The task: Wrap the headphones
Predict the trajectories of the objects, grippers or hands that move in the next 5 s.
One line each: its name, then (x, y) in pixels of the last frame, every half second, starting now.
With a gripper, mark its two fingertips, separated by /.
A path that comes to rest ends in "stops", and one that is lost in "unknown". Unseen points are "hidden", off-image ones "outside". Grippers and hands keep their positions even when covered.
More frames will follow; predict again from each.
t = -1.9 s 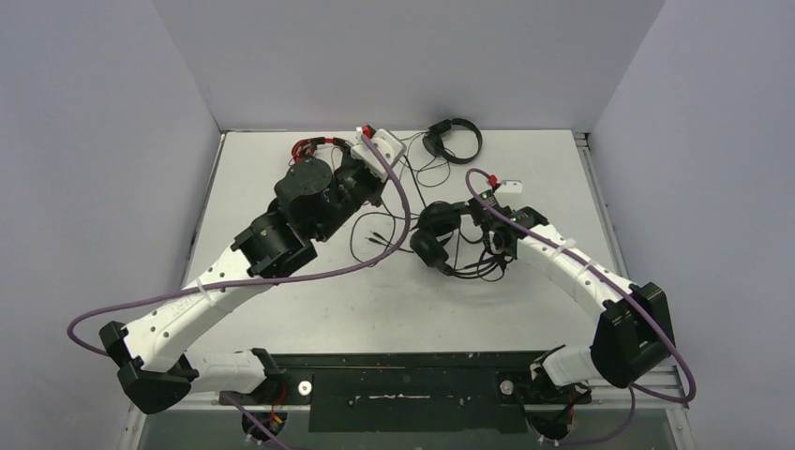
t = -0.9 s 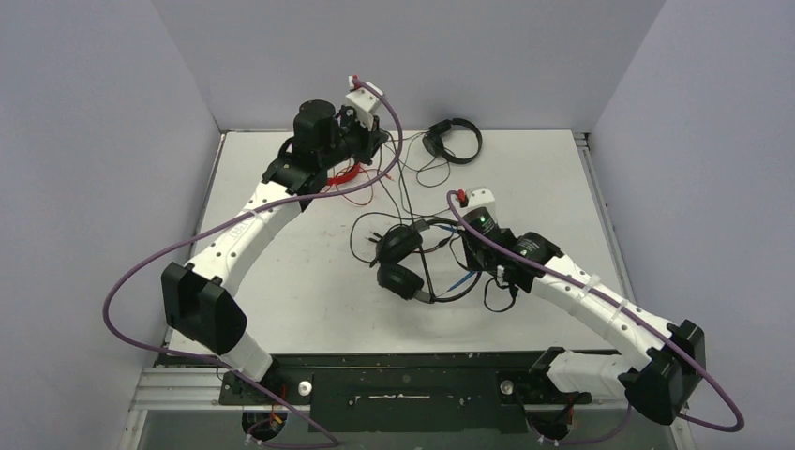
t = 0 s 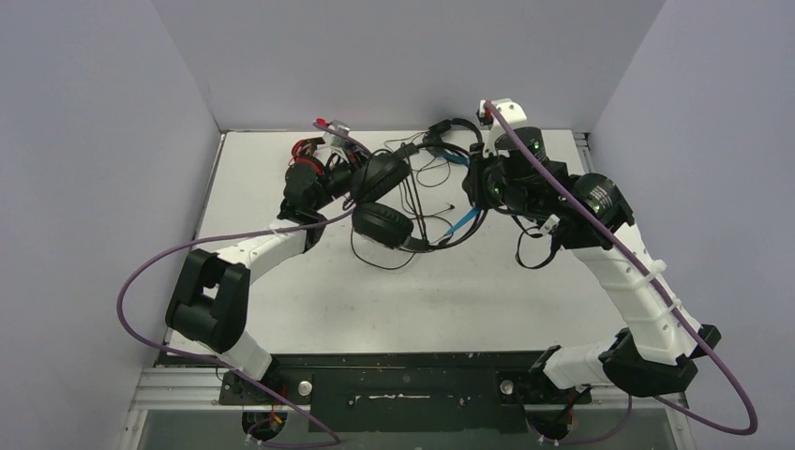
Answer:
black headphones with blue-lined headband: (411, 199) (407, 146) (414, 130) (414, 130) (416, 129) (419, 127) (445, 121) (479, 119) (486, 139) (492, 155) (487, 195)
robot's left gripper: (404, 164)/(404, 164) (388, 171)/(399, 180) (407, 196)/(421, 210) (400, 207)/(422, 224) (421, 205)/(442, 220) (449, 214)/(453, 217) (430, 242)/(430, 242) (429, 264)/(429, 264) (423, 278)/(423, 278) (431, 295)/(431, 295) (414, 260)/(414, 260)
robot's right gripper: (462, 183)/(465, 182) (466, 135)/(468, 135) (470, 129)/(472, 129) (465, 136)/(468, 136) (467, 135)/(469, 135) (471, 133)/(474, 133) (505, 132)/(507, 132) (537, 143)/(540, 144) (546, 164)/(549, 165) (548, 181)/(550, 182) (540, 217)/(542, 218)

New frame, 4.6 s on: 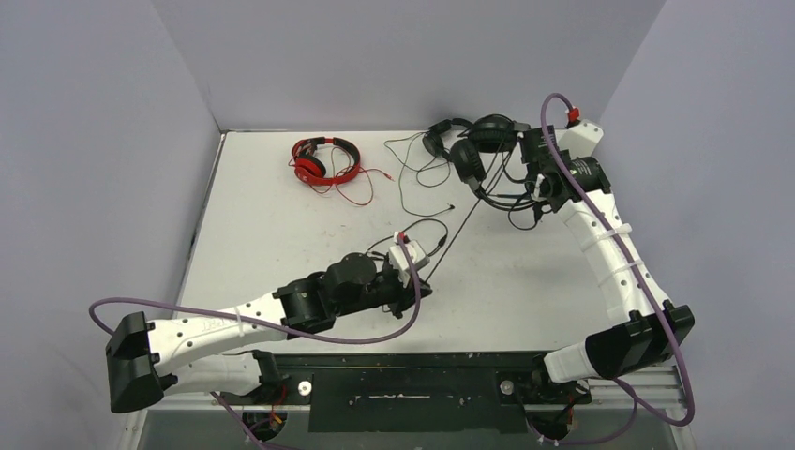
black headphones with blue-lined headband: (493, 158) (481, 205) (453, 235) (438, 242) (424, 250) (413, 243) (410, 210) (421, 154) (450, 121) (470, 114) (480, 136)
robot's left gripper: (432, 290)/(432, 290) (407, 250)/(407, 250) (408, 201)/(408, 201) (414, 187)/(415, 188) (402, 171)/(403, 172) (398, 177)/(399, 178) (397, 182)/(398, 183) (424, 205)/(425, 206) (439, 234)/(440, 235) (449, 255)/(449, 255) (439, 259)/(439, 259)
robot's right gripper: (550, 186)/(552, 188) (531, 223)/(533, 224) (501, 242)/(503, 242) (470, 245)/(472, 244) (457, 244)/(460, 243) (458, 231)/(461, 230) (459, 200)/(462, 200) (476, 157)/(478, 157) (509, 139)/(511, 141) (532, 138)/(534, 139) (540, 164)/(542, 165)

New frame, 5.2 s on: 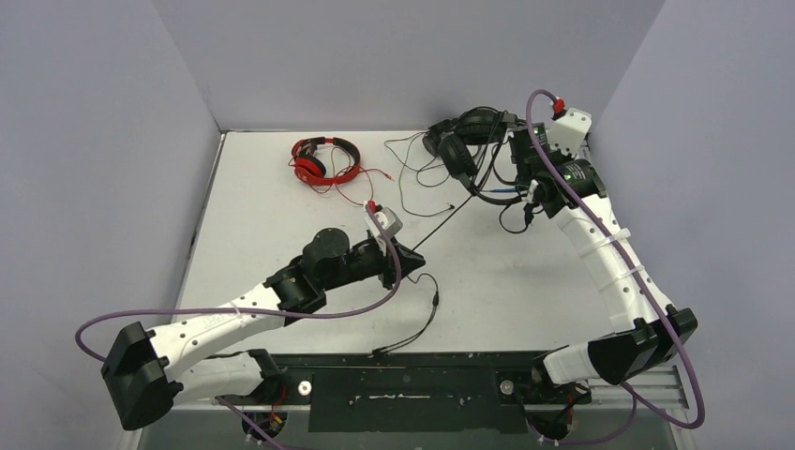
black headphones with blue-lined headband: (484, 149) (469, 184) (451, 217) (425, 236) (428, 236) (427, 236) (423, 257) (418, 249) (414, 239) (412, 224) (412, 189)
robot's left gripper: (426, 261)/(426, 261) (416, 260)/(416, 260) (399, 220)/(399, 220) (393, 198)/(393, 198) (396, 200)/(396, 200) (385, 204)/(385, 204) (380, 187)/(382, 190) (389, 186)/(389, 186) (398, 184)/(398, 184) (384, 190)/(391, 193) (386, 195)/(396, 201)
robot's right gripper: (544, 175)/(546, 176) (531, 199)/(533, 200) (503, 224)/(506, 225) (469, 235)/(471, 234) (471, 236)/(474, 236) (476, 235)/(478, 235) (468, 247)/(470, 246) (461, 251)/(464, 250) (457, 230)/(459, 229) (457, 211)/(459, 210) (467, 179)/(470, 178)

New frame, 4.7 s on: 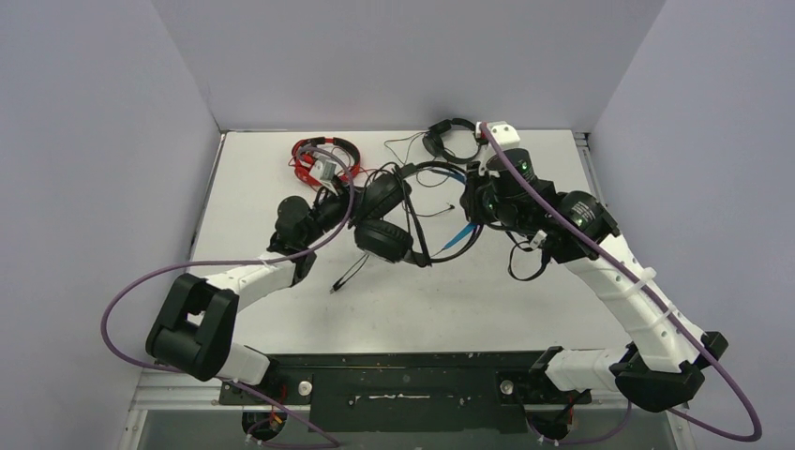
black headphones with blue-lined headband: (412, 214) (412, 167) (417, 151) (428, 149) (444, 146) (455, 141) (465, 142) (473, 148) (473, 189) (455, 230) (440, 251)
robot's left gripper: (385, 192)/(391, 196) (394, 202)/(405, 210) (407, 218)/(427, 234) (427, 226)/(428, 226) (425, 247)/(425, 247) (433, 261)/(434, 262) (434, 267)/(435, 268) (443, 273)/(443, 273) (437, 271)/(437, 271) (422, 250)/(423, 252) (416, 243)/(420, 248)
robot's right gripper: (461, 199)/(464, 198) (468, 165)/(471, 165) (472, 156)/(474, 157) (482, 159)/(485, 159) (500, 163)/(503, 164) (508, 164)/(511, 166) (519, 168)/(521, 169) (529, 174)/(532, 176) (528, 207)/(530, 208) (493, 239)/(495, 239) (476, 253)/(479, 253)

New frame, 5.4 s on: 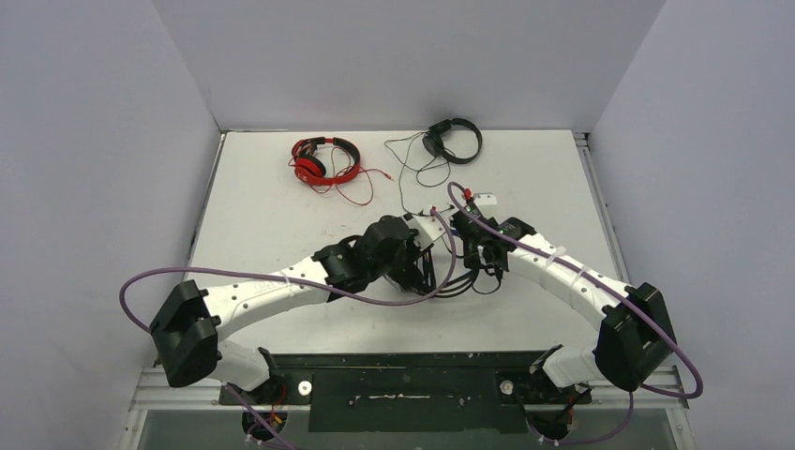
black headphones with blue-lined headband: (430, 264) (424, 271) (422, 275) (413, 270) (403, 265) (392, 254) (410, 223) (511, 195) (581, 205) (577, 224) (575, 235)
robot's left gripper: (410, 237)/(416, 244) (402, 231)/(411, 242) (391, 223)/(403, 234) (366, 221)/(387, 231) (333, 235)/(369, 235) (285, 239)/(320, 225) (274, 238)/(308, 223) (288, 241)/(321, 227) (301, 244)/(331, 230) (306, 245)/(336, 231) (308, 245)/(337, 231)
robot's right gripper: (471, 262)/(473, 262) (465, 267)/(467, 267) (465, 271)/(468, 270) (458, 271)/(461, 270) (447, 265)/(449, 265) (433, 256)/(436, 256) (436, 234)/(438, 234) (547, 214)/(549, 215) (608, 248)/(610, 250) (600, 270)/(601, 272) (590, 268)/(594, 276)

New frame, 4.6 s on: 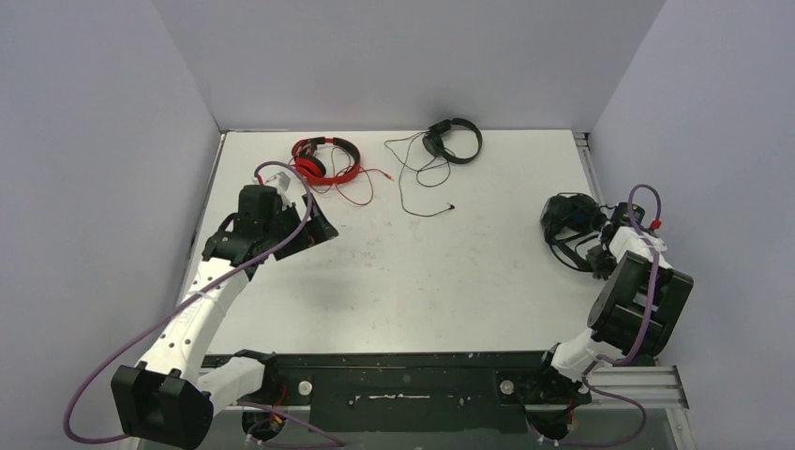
robot's left gripper: (307, 246)/(336, 232) (308, 244)/(338, 231) (312, 237)/(342, 224) (301, 225)/(333, 212) (296, 226)/(329, 213) (298, 226)/(330, 212) (302, 229)/(333, 216) (306, 222)/(337, 210) (350, 218)/(380, 207) (354, 200)/(384, 188) (343, 194)/(374, 182)
robot's right gripper: (596, 272)/(597, 274) (588, 260)/(598, 279) (595, 228)/(613, 261) (533, 174)/(564, 195) (485, 155)/(514, 168) (472, 143)/(491, 153) (459, 136)/(473, 148) (435, 136)/(451, 153) (474, 133)/(493, 151) (465, 150)/(485, 165) (468, 157)/(472, 162)

